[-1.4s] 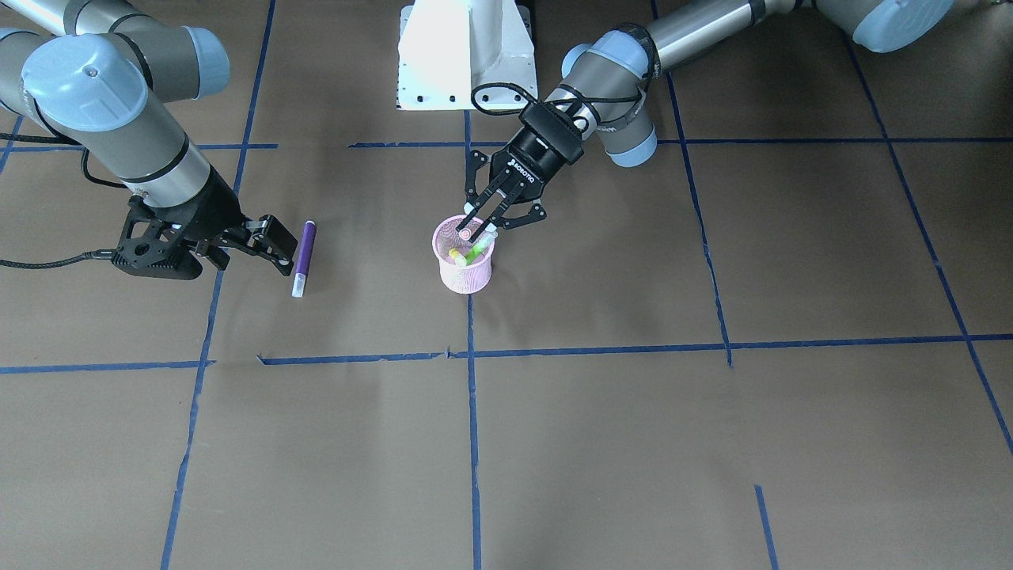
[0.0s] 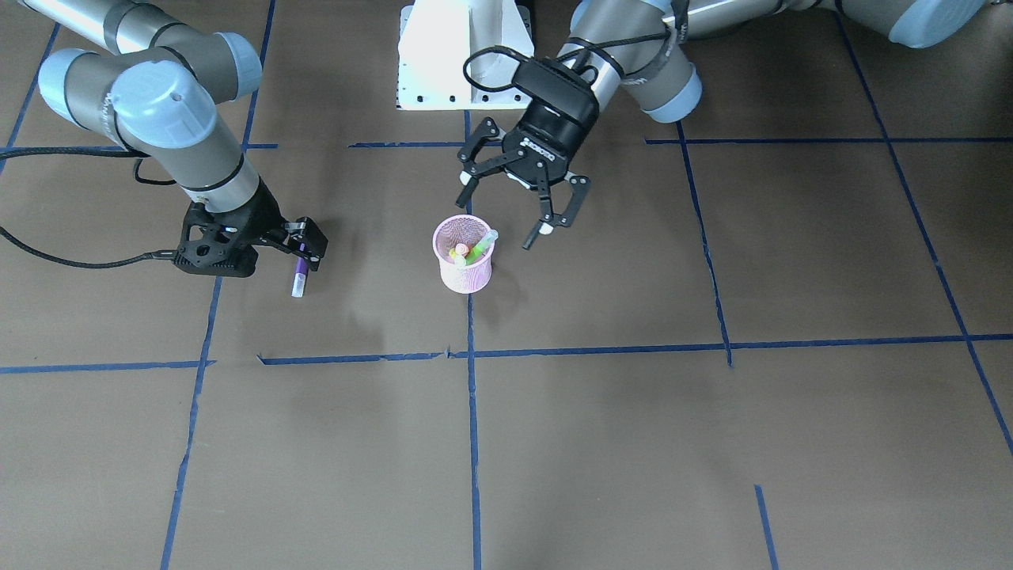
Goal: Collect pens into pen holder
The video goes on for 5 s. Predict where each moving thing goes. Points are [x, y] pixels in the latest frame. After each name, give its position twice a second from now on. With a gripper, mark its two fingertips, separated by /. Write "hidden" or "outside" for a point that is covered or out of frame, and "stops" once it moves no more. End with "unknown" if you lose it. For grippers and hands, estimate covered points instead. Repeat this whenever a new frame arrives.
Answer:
purple pen: [304, 258] [304, 258] [304, 258] [304, 258] [305, 257] [308, 256] [335, 244] [380, 225] [414, 222] [442, 223] [455, 236]
robot's left gripper: [517, 245]/[458, 207] [649, 290]/[587, 251] [766, 286]/[702, 248] [811, 286]/[747, 249] [821, 284]/[758, 249] [822, 284]/[759, 248] [834, 288]/[770, 253] [860, 299]/[794, 266] [866, 306]/[801, 275] stops
robot's right gripper: [315, 265]/[258, 261] [321, 271]/[266, 266] [320, 277]/[266, 271] [322, 277]/[272, 272] [319, 278]/[280, 274] [308, 276]/[298, 275] [331, 265]/[320, 266] [384, 236]/[372, 242] [440, 205]/[428, 212] [452, 229]/[440, 235] [463, 238]/[452, 244]

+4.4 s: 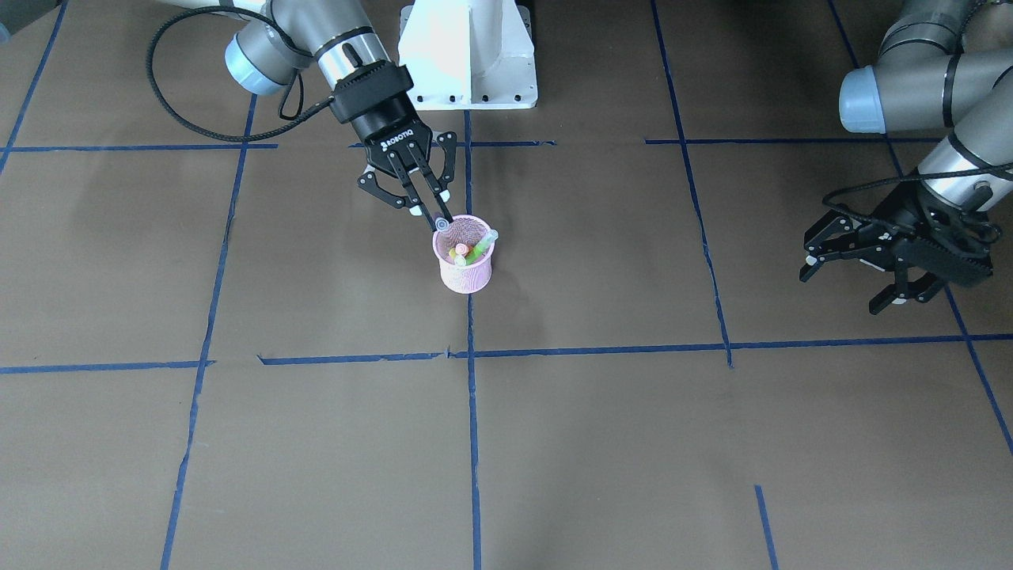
purple pen: [440, 220] [452, 233] [460, 244] [458, 248] stops
robot's left gripper: [868, 308]/[803, 278] [869, 309]/[805, 280] [868, 310]/[805, 280] [869, 312]/[806, 283] [882, 316]/[817, 286] [968, 312]/[896, 289] outside/[1002, 275] outside outside outside outside
robot's right gripper: [448, 224]/[436, 230] [461, 239]/[450, 244] [465, 239]/[454, 245] [489, 223]/[456, 240] [494, 207]/[436, 242] [370, 269]/[307, 297] [129, 284]/[54, 296] outside outside outside outside

